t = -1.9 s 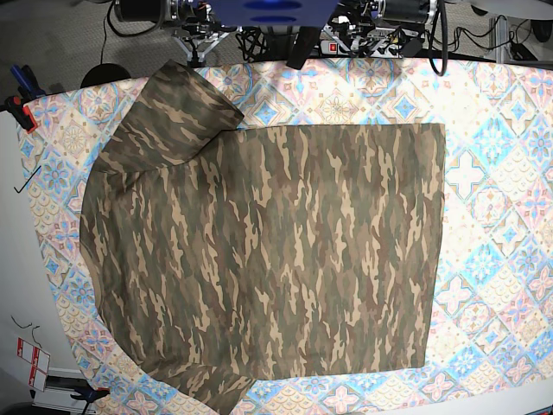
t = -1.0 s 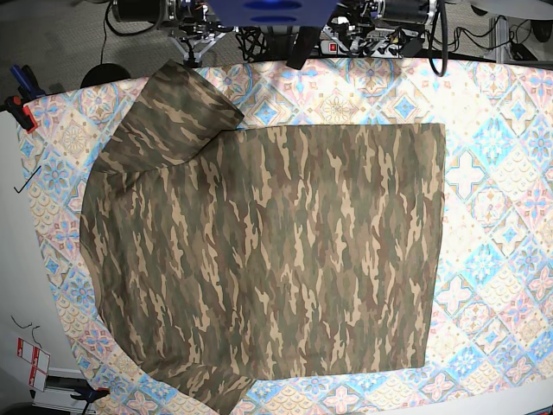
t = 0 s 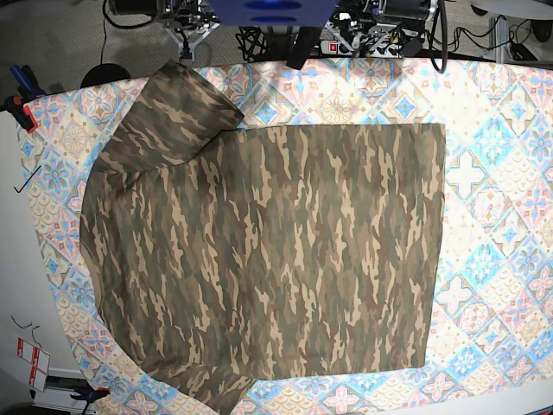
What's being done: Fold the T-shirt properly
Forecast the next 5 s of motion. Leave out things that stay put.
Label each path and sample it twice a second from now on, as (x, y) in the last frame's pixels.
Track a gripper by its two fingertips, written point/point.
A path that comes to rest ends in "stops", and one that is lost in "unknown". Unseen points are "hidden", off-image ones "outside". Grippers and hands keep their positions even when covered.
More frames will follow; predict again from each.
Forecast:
robot's left gripper: (353, 25)/(352, 25) (362, 8)/(362, 8) outside (417, 7)/(416, 7) (430, 19)/(429, 19) (428, 58)/(427, 58) (442, 89)/(440, 89) (441, 121)/(436, 120) (445, 127)/(433, 125) (450, 130)/(438, 129) (450, 129)/(439, 128)
robot's right gripper: (201, 14)/(200, 14) outside outside outside outside (156, 17)/(151, 17) (149, 65)/(144, 66) (149, 113)/(129, 113) (156, 136)/(141, 133) (150, 117)/(139, 110) (164, 98)/(154, 92)

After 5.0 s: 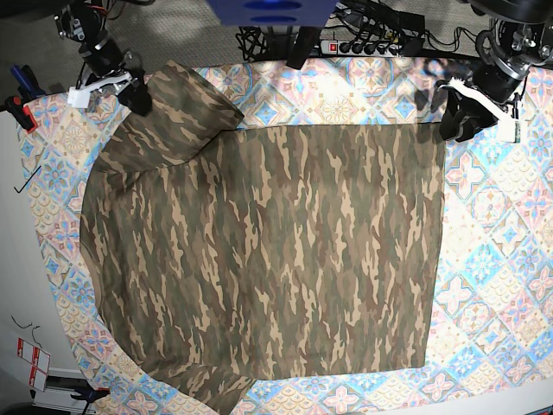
camouflage T-shirt: (256, 243) (256, 243) (256, 243) (256, 243) (256, 243) (256, 243) (255, 243) (253, 242) (251, 237) (258, 227) (274, 216)
robot's left gripper: (450, 129)/(439, 128) (453, 126)/(441, 125) (465, 148)/(454, 145) (463, 140)/(451, 137) (465, 134)/(453, 132) (428, 136)/(415, 134) (407, 137)/(404, 136) (392, 135)/(392, 135) (409, 122)/(408, 122) (431, 110)/(430, 110) (455, 96)/(454, 96)
robot's right gripper: (164, 98)/(154, 92) (206, 93)/(196, 90) (206, 93)/(196, 90) (206, 93)/(195, 90) (206, 93)/(195, 89) (206, 93)/(195, 89) (202, 89)/(197, 88) (195, 91)/(194, 91) (172, 88)/(172, 88) (176, 75)/(175, 75) (174, 76)/(174, 76)

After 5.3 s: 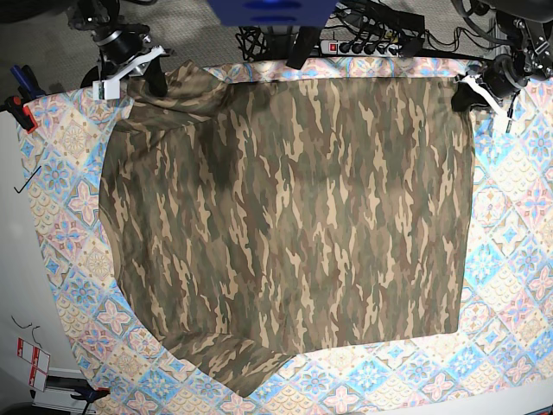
camouflage T-shirt: (283, 211) (289, 211) (290, 226) (291, 239) (292, 247) (296, 247) (299, 249) (299, 254) (299, 257) (296, 260) (294, 262)
robot's left gripper: (460, 94)/(459, 94) (467, 97)/(466, 97) (469, 115)/(468, 115) (474, 138)/(473, 137) (476, 147)/(475, 147) (505, 147)/(504, 147) (498, 143)/(497, 143) (505, 155)/(504, 155) (514, 165)/(513, 165) (510, 190)/(509, 190) (500, 204)/(499, 204)
robot's right gripper: (168, 84)/(168, 84) (169, 93)/(168, 93) (152, 130)/(151, 130) (147, 149)/(147, 149) (152, 169)/(151, 169) (153, 164)/(153, 164) (151, 170)/(151, 170) (147, 179)/(147, 179) (145, 185)/(144, 185) (153, 203)/(153, 203) (151, 204)/(150, 204)

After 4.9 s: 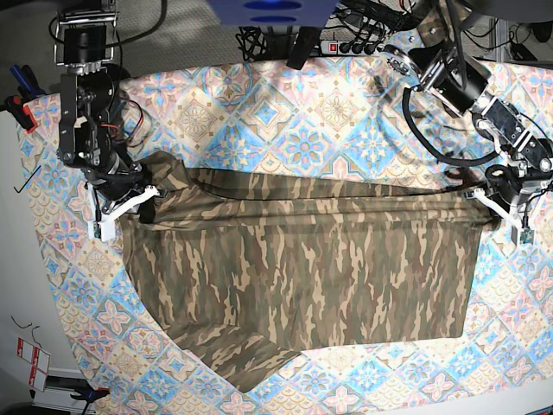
camouflage T-shirt: (294, 262) (294, 262) (293, 264) (293, 266) (292, 266) (292, 266) (292, 266) (292, 266) (292, 273) stops
robot's left gripper: (500, 201)/(499, 201) (492, 216)/(491, 216) (479, 221)/(478, 221) (475, 230)/(474, 230) (468, 234)/(468, 235) (466, 232)/(465, 232) (478, 247)/(466, 249) (485, 247)/(462, 253) (495, 240)/(471, 244) (495, 237)/(471, 241) (494, 233)/(470, 237)
robot's right gripper: (151, 208)/(150, 208) (159, 214)/(159, 214) (162, 215)/(162, 215) (159, 230)/(159, 230) (158, 247)/(158, 247) (163, 255)/(162, 255) (171, 268)/(168, 268) (179, 283)/(160, 285) (166, 301)/(146, 302) (169, 295)/(150, 296) (168, 285)/(149, 286)

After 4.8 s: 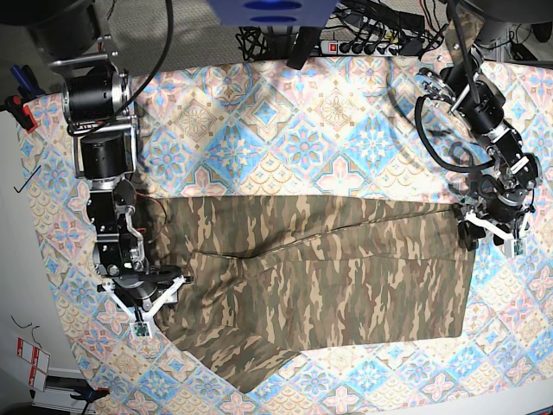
robot's left gripper: (494, 232)/(470, 237) (501, 234)/(477, 238) (501, 228)/(477, 229) (500, 228)/(476, 228) (499, 223)/(475, 223) (499, 217)/(474, 218) (495, 232)/(473, 232) (490, 217)/(467, 219) (467, 219)/(446, 223) (442, 215)/(435, 215) (439, 203)/(434, 203)
robot's right gripper: (169, 291)/(149, 292) (182, 278)/(163, 278) (142, 265)/(120, 257) (112, 211)/(92, 200) (137, 200)/(118, 192) (143, 216)/(123, 208) (147, 215)/(128, 207) (147, 212)/(128, 204) (146, 211)/(128, 203) (151, 206)/(147, 204) (124, 205)/(123, 204)

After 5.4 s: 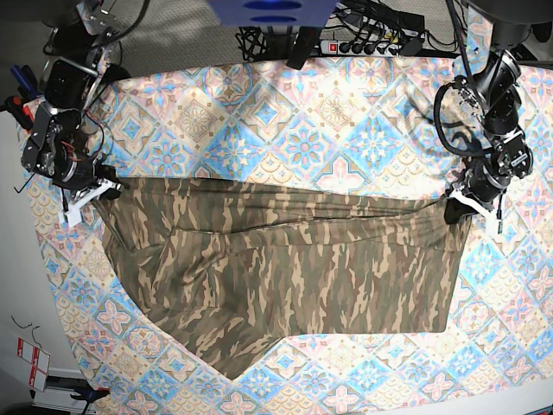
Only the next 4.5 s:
camouflage T-shirt: (276, 262) (269, 249) (262, 236) (256, 223) (251, 218) stops
robot's left gripper: (437, 191)/(433, 192) (443, 168)/(437, 167) (444, 151)/(439, 150) (435, 111)/(430, 109) (440, 133)/(435, 130) (441, 161)/(435, 158) (463, 127)/(443, 115) (456, 118)/(433, 107) (441, 108)/(421, 98) (425, 114)/(422, 113)
robot's right gripper: (118, 181)/(116, 181) (117, 178)/(116, 178) (101, 166)/(100, 165) (85, 155)/(84, 154) (79, 150)/(78, 149) (83, 151)/(82, 150) (90, 155)/(81, 151) stops

